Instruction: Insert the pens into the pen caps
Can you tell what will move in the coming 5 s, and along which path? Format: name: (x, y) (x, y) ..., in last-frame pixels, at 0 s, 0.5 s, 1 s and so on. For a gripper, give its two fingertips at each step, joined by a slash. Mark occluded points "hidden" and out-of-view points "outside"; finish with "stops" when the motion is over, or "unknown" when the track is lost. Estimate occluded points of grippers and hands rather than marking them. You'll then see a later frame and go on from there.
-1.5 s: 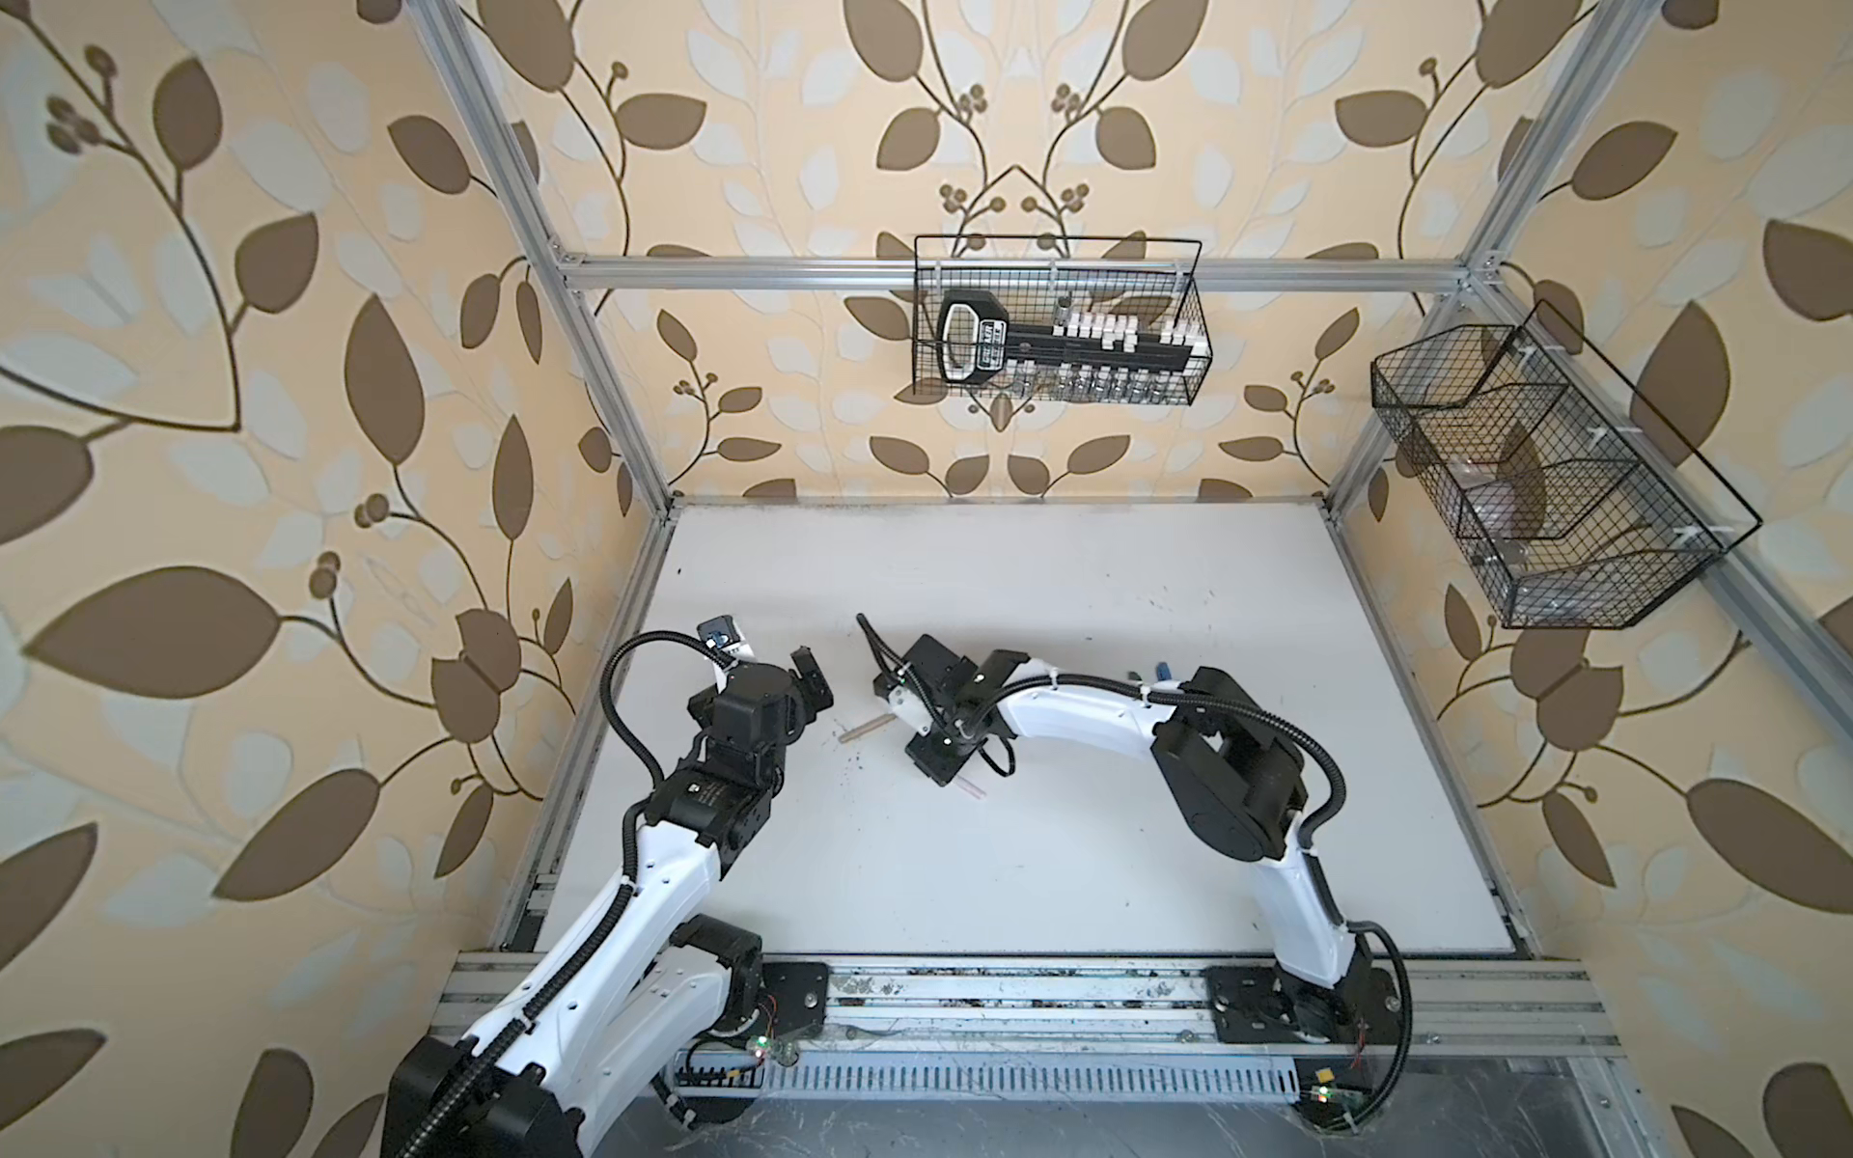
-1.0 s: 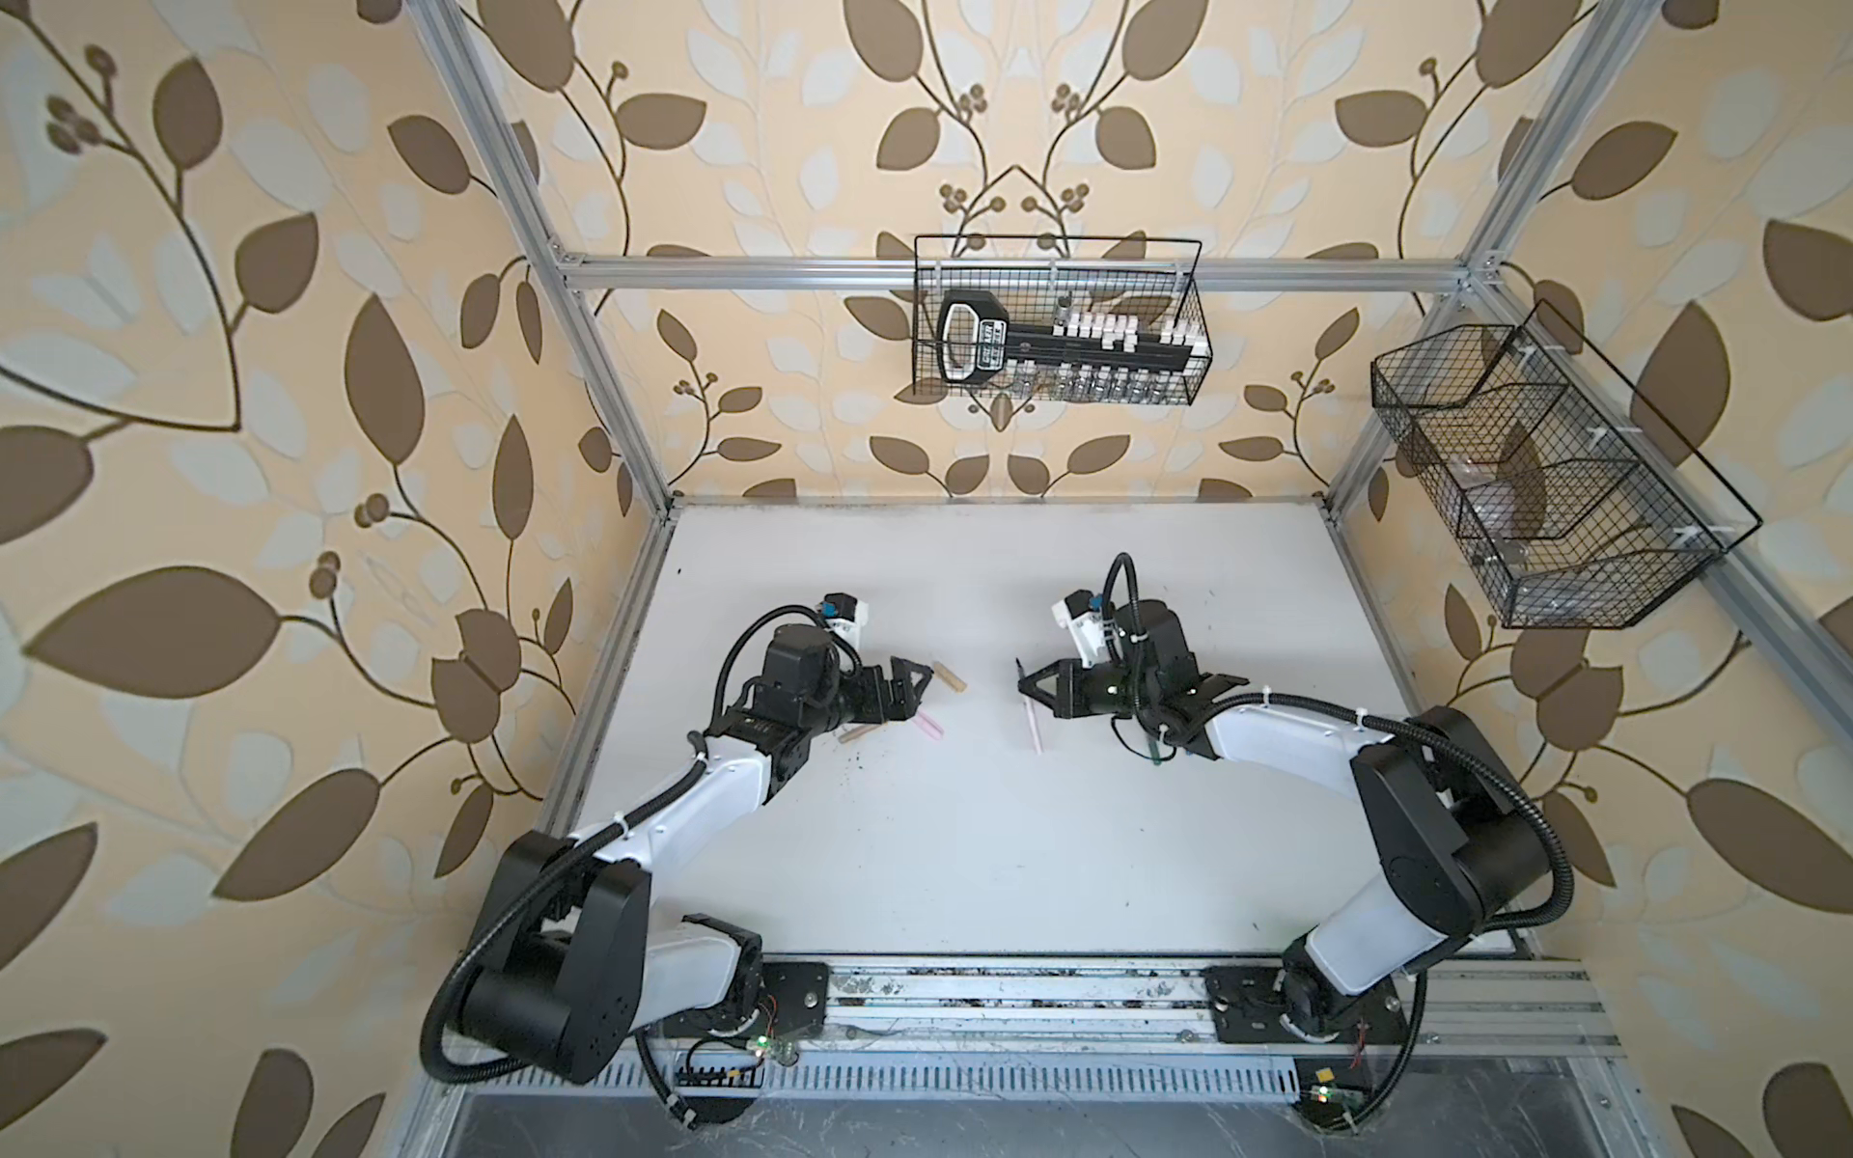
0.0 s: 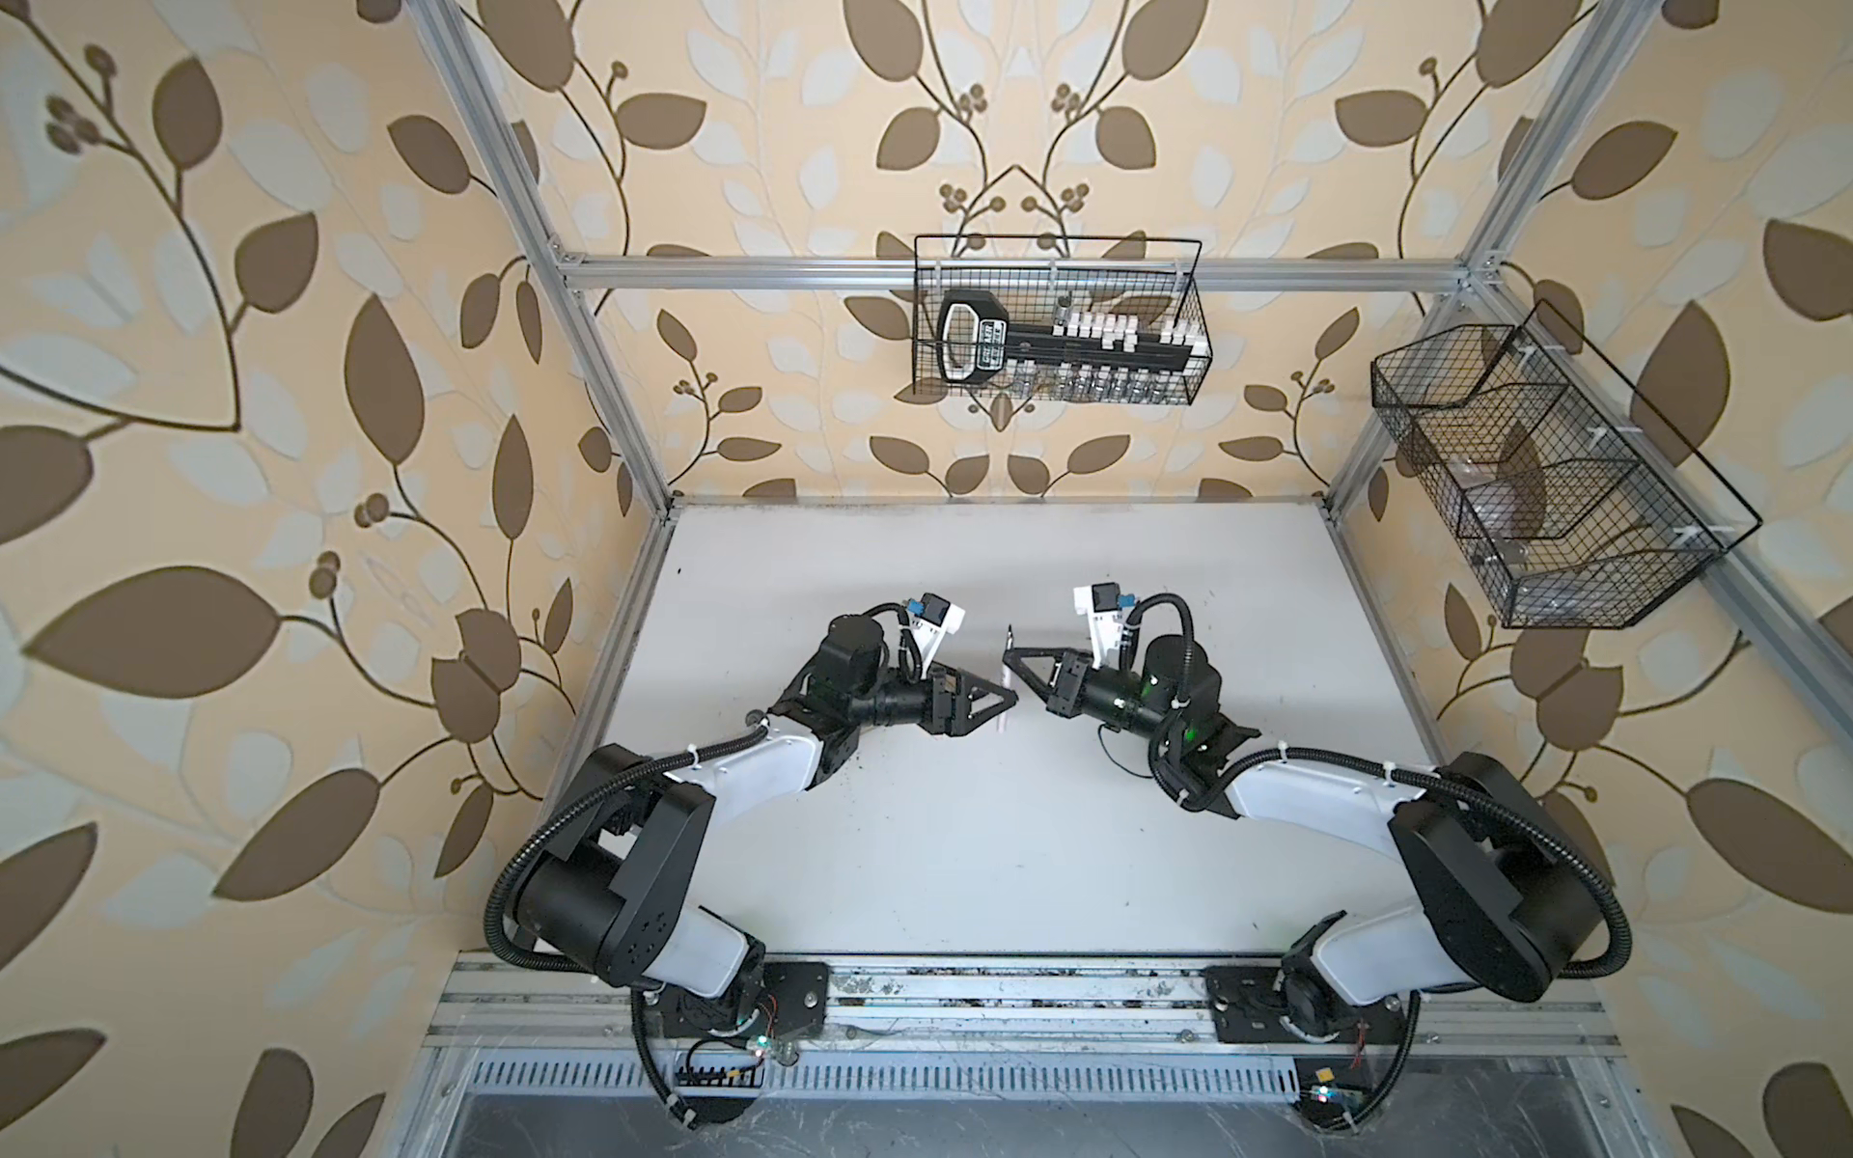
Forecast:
pink pen: (1007, 675) (999, 670) (991, 666) (897, 640) (857, 634) stops
robot's left gripper: (992, 690)/(1015, 700) (1003, 697)/(1016, 702) (1003, 702)/(1007, 703) (893, 649)/(900, 650) (866, 660)/(873, 661) stops
robot's right gripper: (1007, 655)/(1009, 655) (1003, 647)/(1004, 647) (1001, 658)/(1013, 657) (978, 652)/(1008, 637) (923, 740)/(948, 715) (925, 740)/(945, 720) (933, 734)/(942, 724) (989, 750)/(1001, 739) (977, 749)/(1006, 735) (957, 773)/(989, 765) (974, 751)/(1006, 746)

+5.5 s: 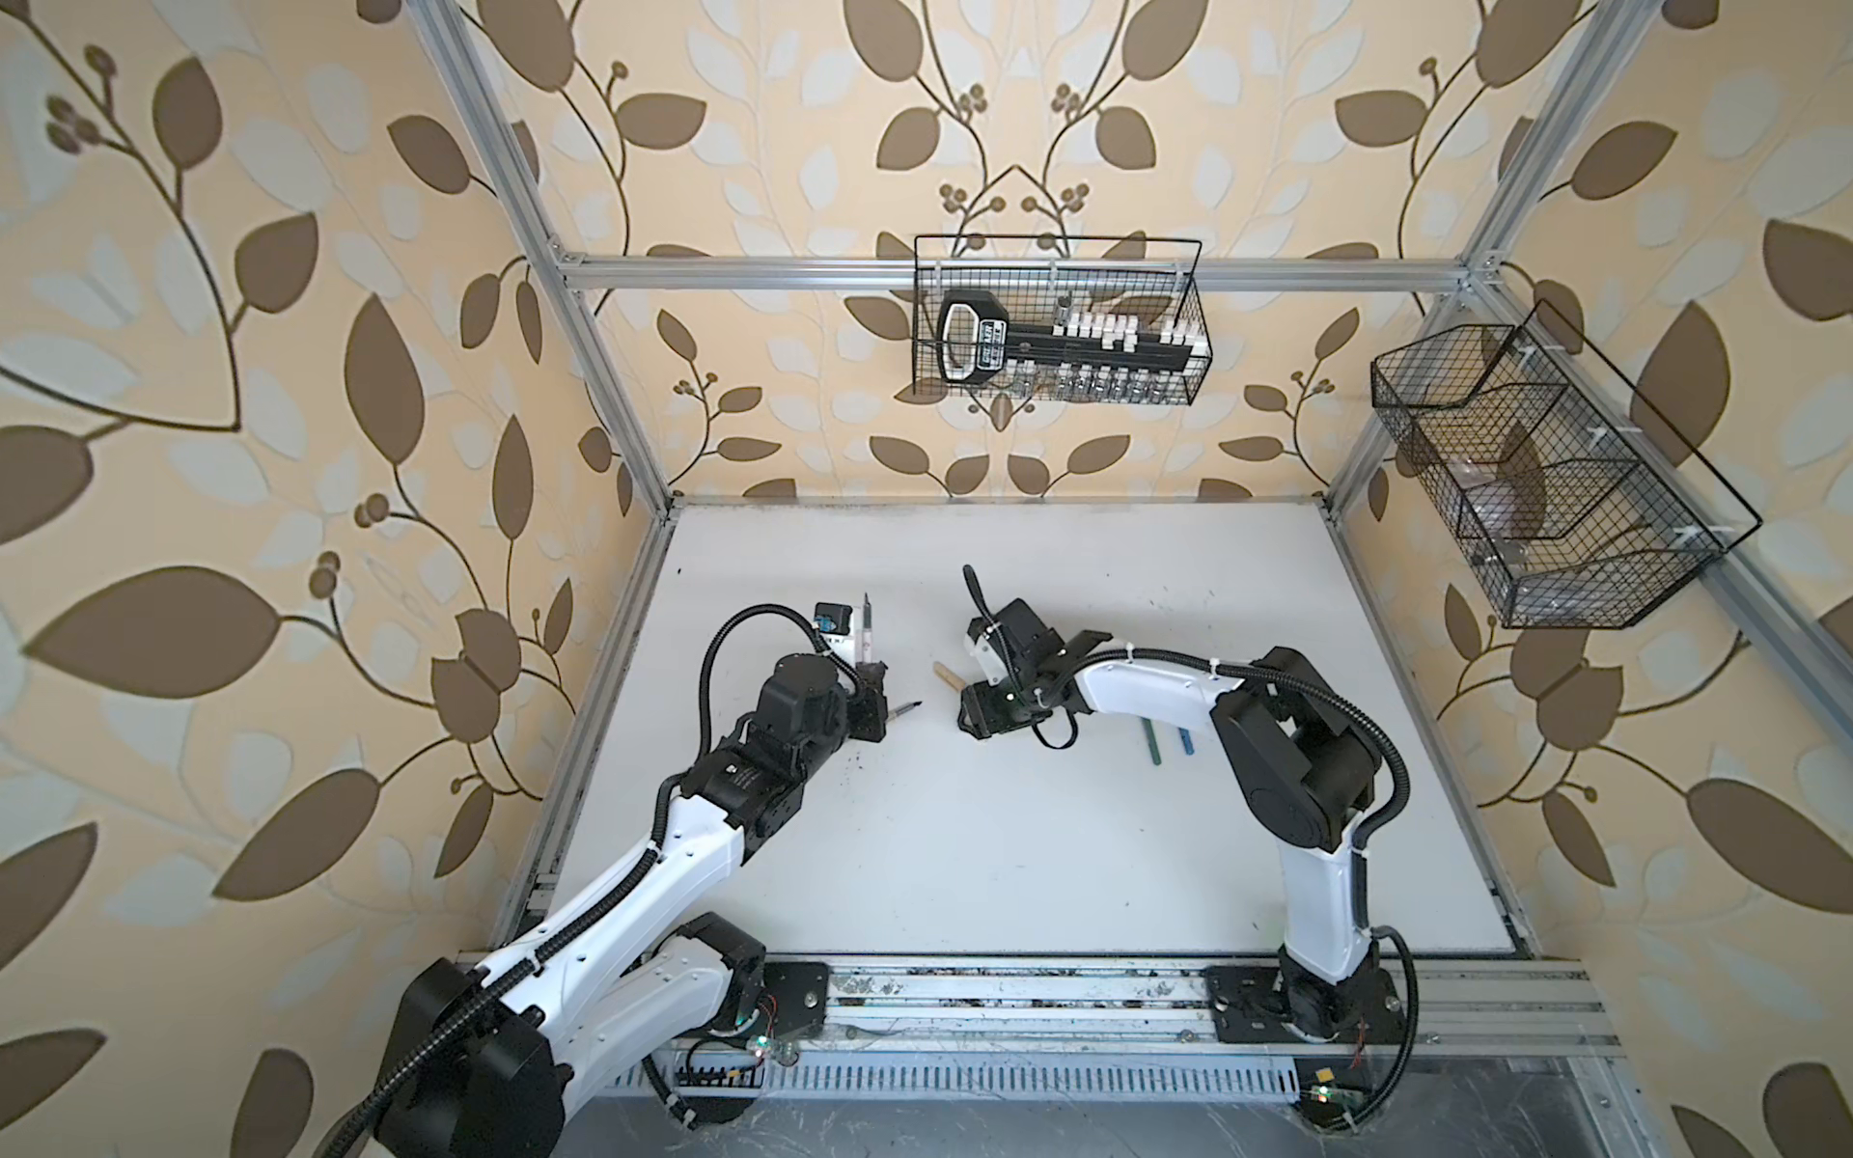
pink pen: (869, 643) (871, 643) (871, 643) (871, 643) (903, 649) (973, 680) (1037, 709) stops
pink pen cap: hidden hidden hidden hidden hidden (1063, 689) (1077, 648) (1080, 634) stops
robot's left gripper: (873, 668)/(881, 669) (877, 669)/(884, 670) (878, 670)/(885, 672) (878, 670)/(885, 672) (899, 670)/(906, 672) (973, 713)/(978, 717) (1032, 739)/(1036, 744) stops
robot's right gripper: (963, 722)/(996, 714) (956, 725)/(984, 713) (964, 733)/(985, 720) (968, 733)/(981, 723) (996, 729)/(1005, 724) (1048, 710)/(1057, 709) (1071, 653)/(1077, 653) (1078, 632)/(1084, 633) (1078, 622)/(1084, 623) stops

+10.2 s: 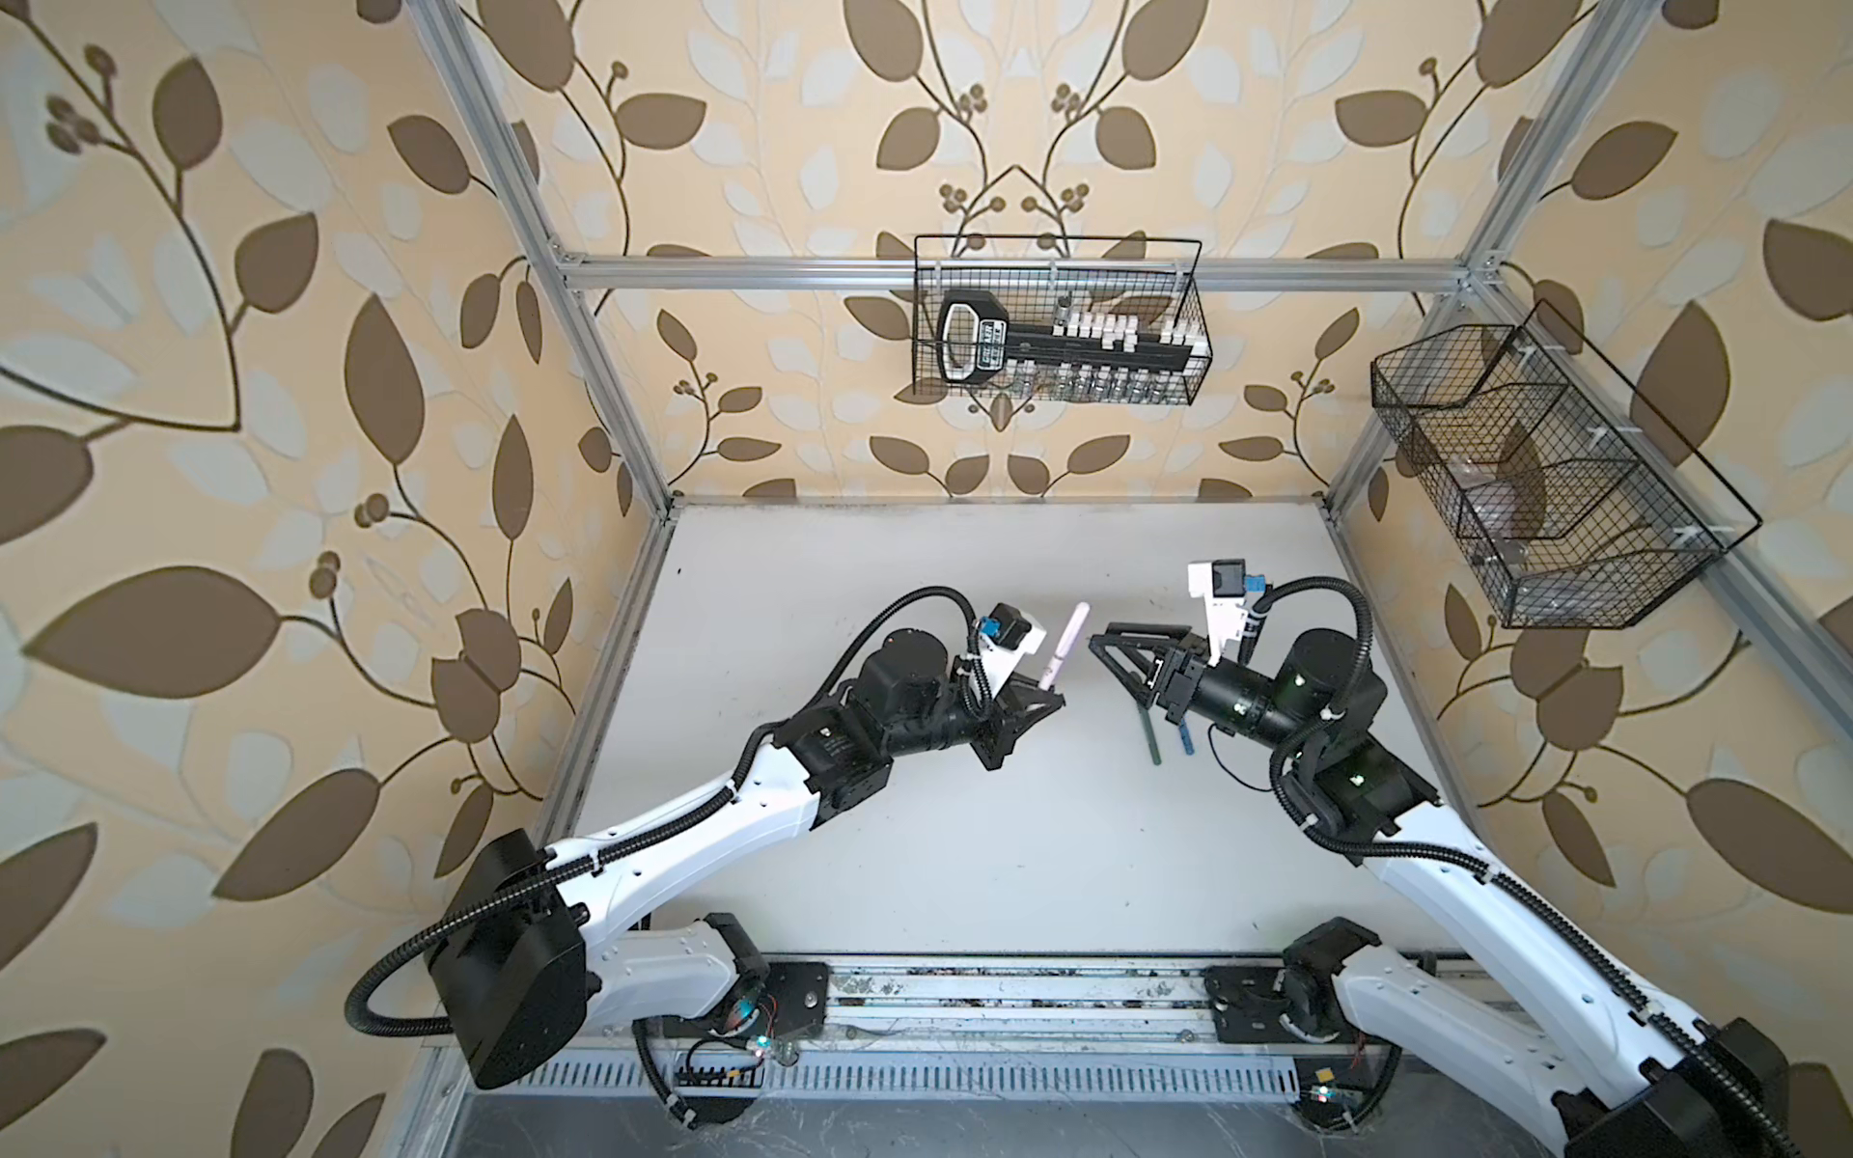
pink pen: (1057, 663) (1068, 660) (1069, 661) (1071, 662) (1070, 659) (1063, 650) (1086, 651) (1099, 664) (1102, 673) (1094, 669) (1087, 657)
pink pen cap: (1071, 628) (1083, 628) (1086, 629) (1086, 631) (1087, 627) (1078, 618) (1100, 619) (1113, 630) (1118, 639) (1109, 636) (1102, 624)
robot's left gripper: (1056, 696)/(1061, 702) (1067, 697)/(1071, 703) (1068, 698)/(1072, 704) (1070, 702)/(1074, 708) (1067, 688)/(1072, 695) (1061, 675)/(1066, 682) (1083, 690)/(1086, 696) (1104, 712)/(1105, 718) (1106, 719)/(1107, 725) (1100, 719)/(1102, 726) (1087, 689)/(1089, 695)
robot's right gripper: (1093, 641)/(1107, 631) (1098, 644)/(1113, 628) (1080, 629)/(1091, 617) (1079, 616)/(1082, 612) (1080, 613)/(1082, 609) (1067, 611)/(1070, 606) (1093, 612)/(1095, 606) (1122, 647)/(1126, 624) (1116, 636)/(1116, 623) (1100, 633)/(1100, 630) (1079, 616)/(1080, 612)

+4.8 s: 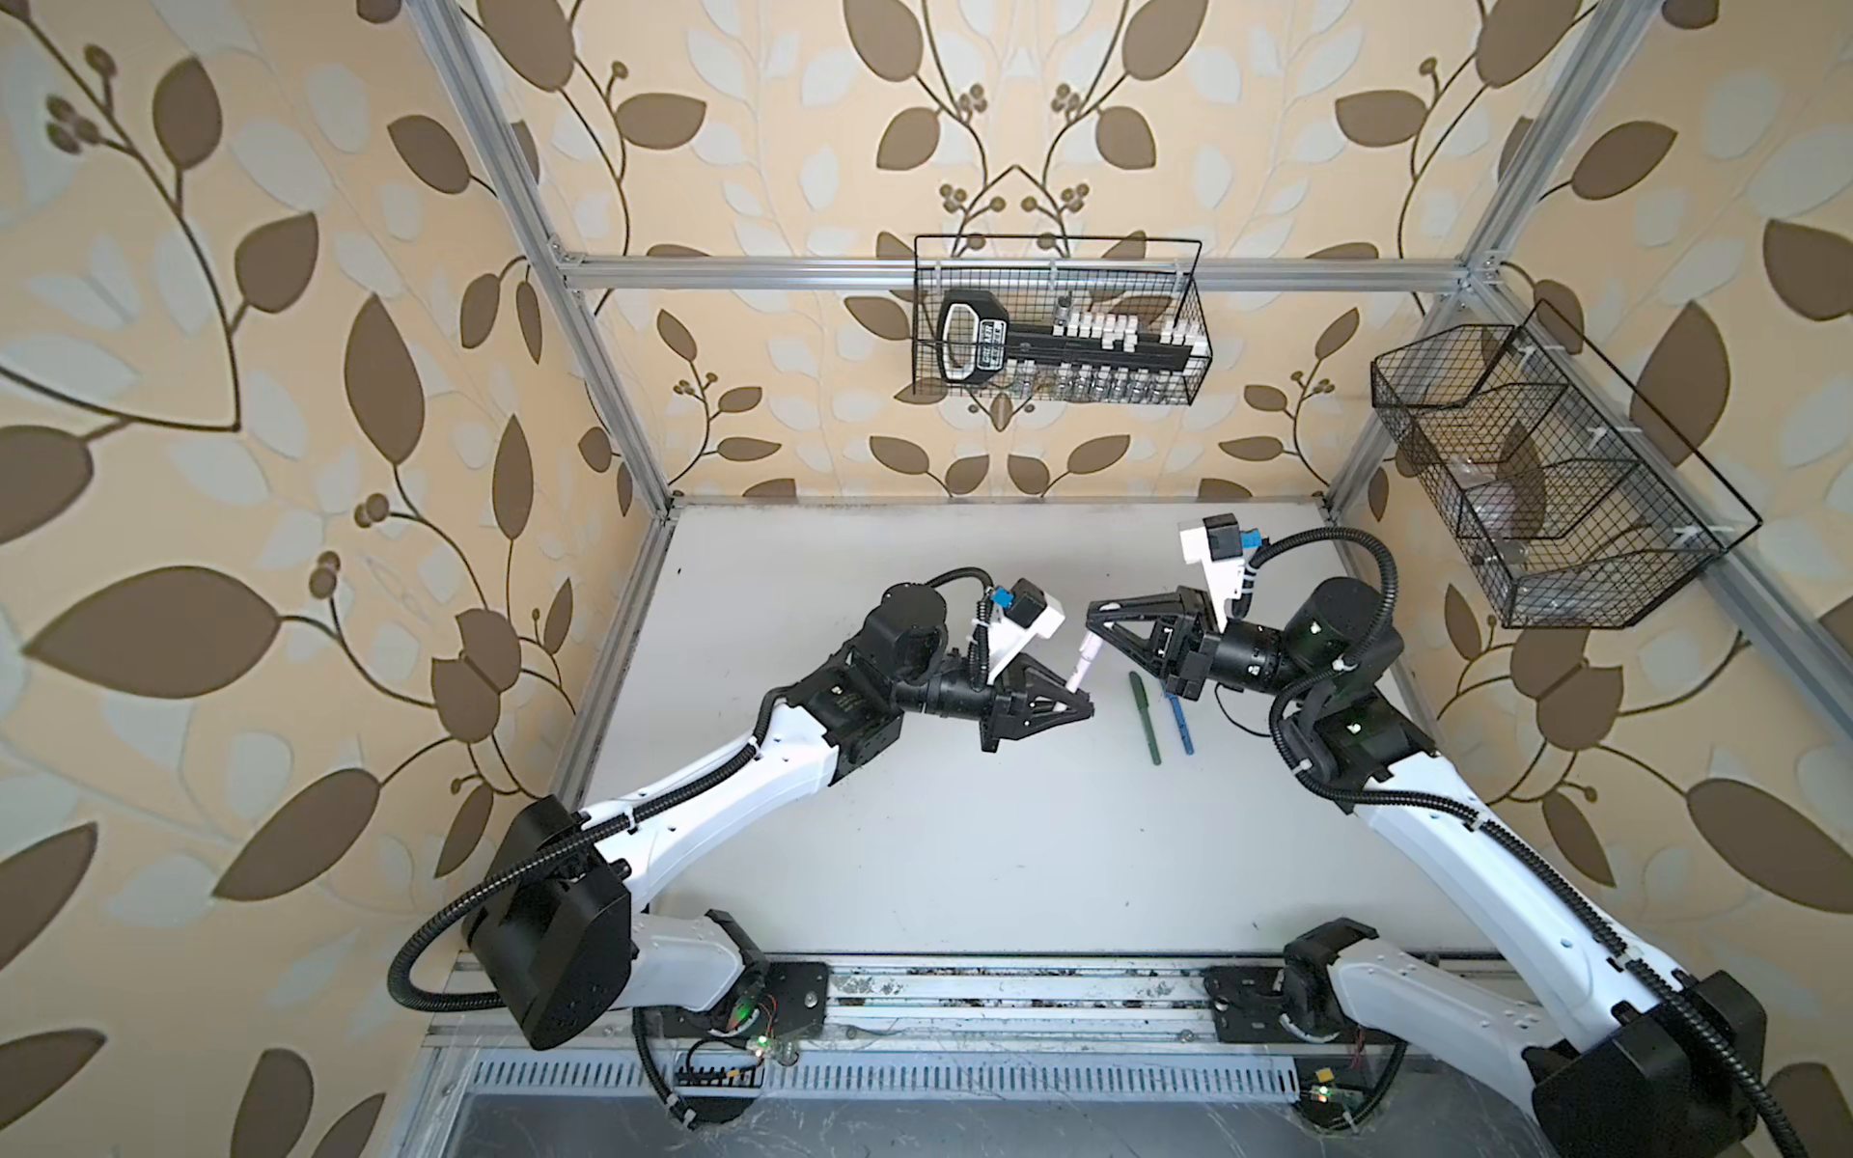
pink pen: (1086, 660) (1090, 655) (1097, 660) (1104, 717) (1111, 713) (1123, 714) (1126, 715) (1126, 715) (1126, 715) (1126, 715) hidden
pink pen cap: (1100, 625) (1104, 622) (1106, 622) (1101, 686) (1105, 686) (1118, 688) hidden hidden hidden hidden hidden
tan pen: hidden hidden hidden hidden hidden (877, 721) (877, 721) (877, 721) (886, 727) (898, 724) (929, 710)
robot's left gripper: (1086, 697)/(1088, 703) (1088, 683)/(1091, 695) (1009, 667)/(1056, 709) (870, 669)/(942, 684) (866, 702)/(936, 720) (859, 707)/(925, 730) (847, 711)/(904, 734) (853, 725)/(901, 745) (864, 734)/(898, 747) (883, 742)/(898, 747) (897, 747)/(902, 749)
robot's right gripper: (1087, 622)/(1087, 619) (1099, 619)/(1098, 616) (1100, 595)/(1102, 595) (1093, 671)/(1097, 671) (1094, 671)/(1107, 670) (1097, 645)/(1119, 643) (1059, 673)/(1081, 667) stops

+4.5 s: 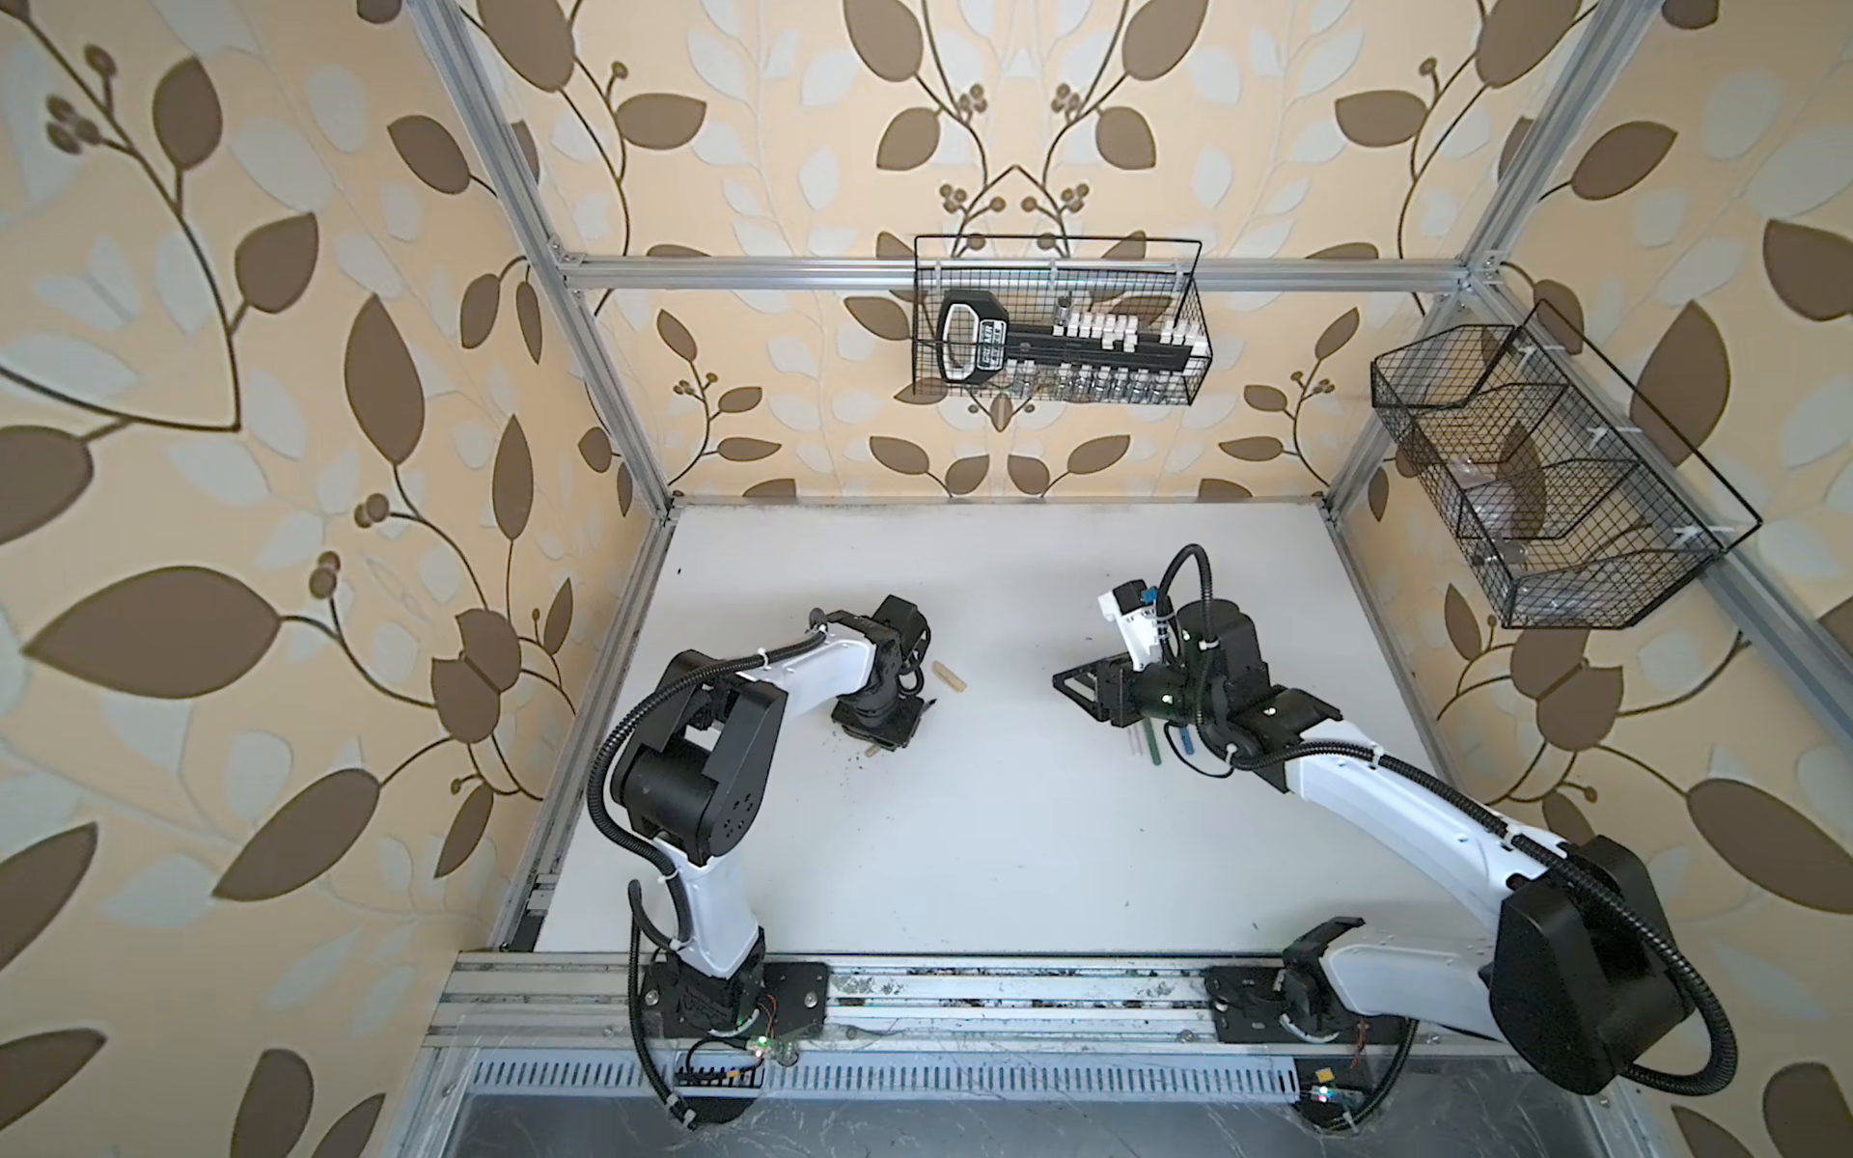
tan pen: (898, 724) (929, 710) (960, 697) (987, 694) (1006, 696) (1028, 683) (1013, 680) (1010, 677) (974, 674) (938, 671) (908, 670)
robot's left gripper: (883, 742)/(898, 747) (897, 747)/(902, 749) (946, 729)/(951, 731) (986, 718)/(990, 719) (996, 722)/(1000, 724) (971, 686)/(1010, 694) (1001, 690)/(1028, 697) (1013, 694)/(1025, 698) (1017, 702)/(1021, 704) (945, 668)/(951, 671) (916, 698)/(923, 701)
robot's right gripper: (1055, 680)/(1075, 674) (1059, 686)/(1080, 681) (1013, 718)/(1033, 719) (999, 687)/(1015, 693) (997, 669)/(999, 670) (1026, 655)/(1027, 655) (1010, 652)/(1012, 652) (1007, 642)/(1009, 642) (1009, 647)/(1011, 648) (997, 587)/(1025, 581) (944, 664)/(974, 651)

